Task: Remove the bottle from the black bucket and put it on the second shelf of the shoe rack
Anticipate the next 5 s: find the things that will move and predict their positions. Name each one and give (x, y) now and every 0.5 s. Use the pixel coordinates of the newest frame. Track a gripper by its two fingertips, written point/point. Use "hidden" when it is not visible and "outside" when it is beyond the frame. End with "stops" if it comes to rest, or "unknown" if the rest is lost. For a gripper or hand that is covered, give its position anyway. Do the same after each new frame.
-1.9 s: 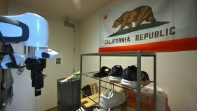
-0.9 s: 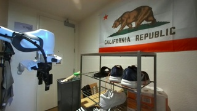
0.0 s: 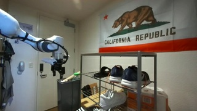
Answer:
gripper: (62, 78)/(55, 76) (70, 74)/(64, 73) (71, 75)/(65, 73) (71, 75)/(65, 73) (72, 75)/(66, 74) (75, 75)/(70, 74) (77, 73)/(72, 73) (78, 73)/(73, 73) (79, 74)/(74, 74) stops

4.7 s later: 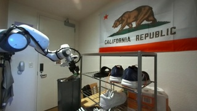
clear plastic bottle with green cap: (76, 80) (76, 79) (75, 75) (75, 72) (74, 69) (73, 67) (72, 65) (73, 66) (79, 68) (80, 77) (76, 85)
gripper: (79, 75)/(75, 75) (78, 73)/(75, 73) (77, 69)/(74, 69) (78, 64)/(74, 65) (78, 60)/(75, 61) (76, 59)/(73, 60) (74, 59)/(71, 60) (76, 58)/(73, 59) (83, 61)/(80, 62) (86, 71)/(83, 71) (81, 78)/(78, 77)

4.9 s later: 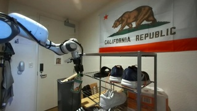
clear plastic bottle with green cap: (77, 84) (75, 89) (77, 88) (82, 86) (83, 87) (84, 87) (86, 87) (87, 86) (89, 86) stops
gripper: (82, 76)/(79, 76) (79, 83)/(76, 82) (80, 80)/(78, 80) (81, 78)/(79, 79) (82, 80)/(80, 80) (82, 82)/(80, 82) (85, 81)/(83, 80) (88, 80)/(86, 79) (90, 81)/(87, 80) (90, 85)/(87, 83) (90, 85)/(87, 83)

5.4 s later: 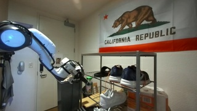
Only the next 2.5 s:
gripper: (89, 85)/(86, 83) (87, 85)/(84, 83) (83, 83)/(80, 81) (79, 82)/(76, 80) (73, 79)/(70, 78) (69, 74)/(65, 72)

